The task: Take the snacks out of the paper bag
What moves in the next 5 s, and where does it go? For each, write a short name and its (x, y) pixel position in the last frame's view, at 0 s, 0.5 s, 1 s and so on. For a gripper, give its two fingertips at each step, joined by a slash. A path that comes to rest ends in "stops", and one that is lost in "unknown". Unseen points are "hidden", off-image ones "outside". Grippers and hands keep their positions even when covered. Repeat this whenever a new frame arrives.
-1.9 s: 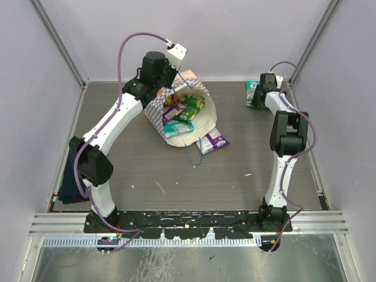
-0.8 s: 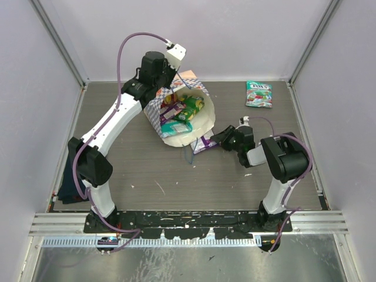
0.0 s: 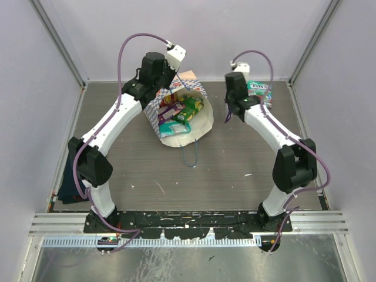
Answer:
purple candy packet: (229, 112) (233, 119) (237, 127) (239, 130) (239, 130) (239, 130) (239, 130) (229, 131) (231, 127) (235, 111) (227, 100)
purple candy packet: (171, 112) (171, 112) (171, 112) (171, 112) (171, 112) (171, 112) (171, 112) (170, 113) (167, 113) (164, 112) (163, 112)
robot's right gripper: (235, 95)/(235, 95) (250, 100)/(250, 100) (241, 86)/(245, 104) (235, 98)/(249, 106) (217, 135)/(230, 126) (227, 151)/(233, 138) (231, 150)/(236, 141) (230, 139)/(231, 139) (235, 107)/(235, 107) (233, 95)/(233, 95) (214, 86)/(222, 73)

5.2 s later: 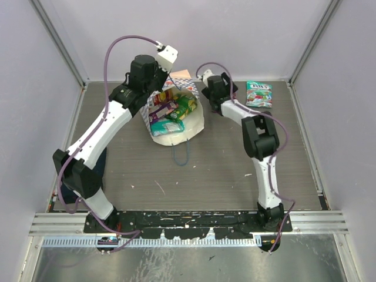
checkered paper bag: (173, 109) (172, 109) (171, 109) (170, 109) (168, 108) (163, 109) stops
teal candy packet: (167, 126) (166, 127) (165, 127) (165, 127) (166, 131) (198, 146) (223, 146) (235, 146) (241, 147) (241, 146) (243, 142)
purple candy packet: (163, 111) (162, 111) (162, 111) (161, 111) (160, 113) (155, 113) stops
green snack packet: (182, 107) (181, 108) (180, 108) (180, 109) (178, 108) (173, 111) stops
orange candy packet: (162, 98) (162, 98) (161, 98) (160, 98) (159, 98) (152, 99) stops
robot's left gripper: (161, 74)/(162, 75) (159, 73)/(160, 74) (156, 73)/(157, 73) (157, 74)/(157, 75) (157, 75)/(158, 76) (150, 71)/(150, 72) stops
robot's right gripper: (220, 94)/(234, 84) (197, 110)/(217, 111) (159, 142)/(175, 147) (162, 129)/(167, 139) (165, 135)/(165, 135) (197, 152)/(197, 152) (251, 143)/(251, 143) (243, 143)/(243, 143) (223, 143)/(242, 140) (238, 136)/(257, 143) (243, 146)/(256, 153)

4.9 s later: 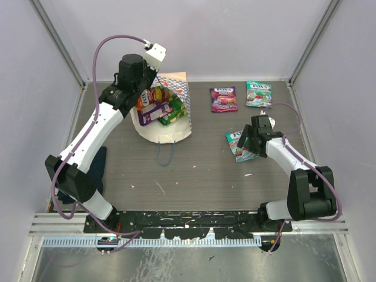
checkered paper bag: (162, 108) (162, 108) (162, 108) (164, 108) (166, 109) (169, 109) (169, 109) (169, 109) (171, 109) stops
teal candy packet: (241, 146) (246, 132) (259, 121) (260, 122) stops
purple candy packet: (154, 113) (154, 113) (154, 113) (155, 114) (157, 115) (159, 116) (159, 116) (159, 116) (162, 117) (166, 117) (167, 117)
green snack packet: (172, 111) (172, 111) (172, 111) (173, 111) (176, 111) (178, 111) (178, 110) (178, 110) (180, 110) (182, 110) (183, 109)
orange candy packet: (150, 98) (150, 98) (150, 98) (152, 99) (153, 100) (155, 101) (155, 100) (155, 100) (158, 101) (162, 103) (163, 103)
robot's left gripper: (148, 72)/(149, 72) (148, 72)/(149, 72) (149, 72)/(150, 73) (151, 73)/(152, 73) (160, 77)/(160, 77) (162, 77)/(163, 77) (164, 74)/(165, 74) (164, 74)/(165, 74) (168, 76)/(168, 76) (174, 79)/(174, 80) (174, 80)/(175, 81)
robot's right gripper: (241, 147)/(257, 153) (252, 136)/(260, 143) (265, 125)/(271, 133) (264, 111)/(276, 125) (220, 117)/(235, 126) (207, 122)/(222, 131) (204, 124)/(218, 132) (194, 130)/(209, 137) (184, 132)/(197, 138) (170, 131)/(181, 138) (164, 122)/(173, 129)

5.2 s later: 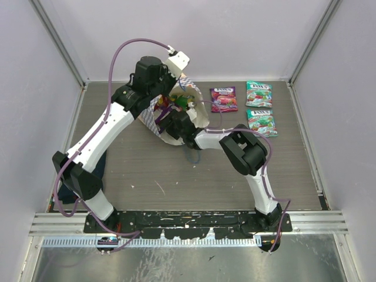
purple candy packet: (167, 116) (166, 123) (172, 139) (198, 147) (221, 145) (221, 140) (226, 141) (230, 143) stops
green snack packet: (183, 109) (179, 110) (175, 114) stops
orange candy packet: (163, 103) (162, 104) (158, 107) stops
robot's left gripper: (174, 80)/(174, 81) (173, 80)/(174, 80) (172, 77)/(173, 77) (168, 76)/(169, 76) (163, 74)/(164, 74) stops
robot's right gripper: (159, 123)/(167, 130) (163, 132)/(163, 132) (168, 138)/(168, 138) (205, 140)/(205, 140) (222, 143)/(222, 143) (221, 135)/(221, 135) (223, 133)/(223, 133) (229, 120)/(229, 133) (234, 105)/(245, 121) (227, 122)/(244, 129) (226, 127)/(245, 132)

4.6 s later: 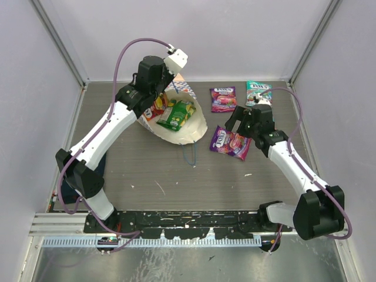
purple candy packet: (230, 143) (230, 143) (230, 143) (230, 143) (230, 143) (229, 143) (226, 141) (223, 140) (224, 140) (224, 140) (225, 133)
robot's right gripper: (226, 124)/(244, 130) (226, 128)/(245, 132) (227, 129)/(247, 133) (229, 132)/(249, 134) (226, 133)/(245, 134) (219, 143)/(238, 145) (219, 135)/(232, 148) (224, 126)/(230, 144) (220, 118)/(241, 119) (215, 144)/(232, 140) (218, 134)/(235, 135)

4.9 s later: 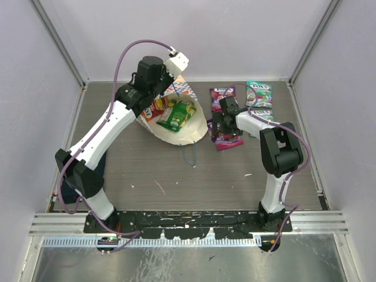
robot's right gripper: (216, 135)/(234, 135) (222, 130)/(239, 134) (221, 114)/(239, 120) (175, 132)/(191, 135) (167, 122)/(180, 128) (169, 116)/(180, 122) (171, 124)/(184, 130) (165, 136)/(179, 140) (165, 126)/(176, 130) (165, 122)/(175, 127) (171, 126)/(171, 126)

